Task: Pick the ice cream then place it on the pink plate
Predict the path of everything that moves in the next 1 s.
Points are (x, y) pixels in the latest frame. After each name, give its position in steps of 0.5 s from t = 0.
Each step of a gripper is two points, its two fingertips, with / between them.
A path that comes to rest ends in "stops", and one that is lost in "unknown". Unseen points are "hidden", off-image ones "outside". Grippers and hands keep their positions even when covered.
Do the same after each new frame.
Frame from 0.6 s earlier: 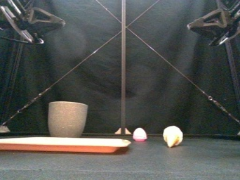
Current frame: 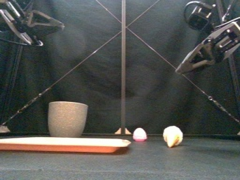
right gripper: (177, 72)/(176, 71) (175, 111)/(167, 107) (178, 134)/(168, 130)

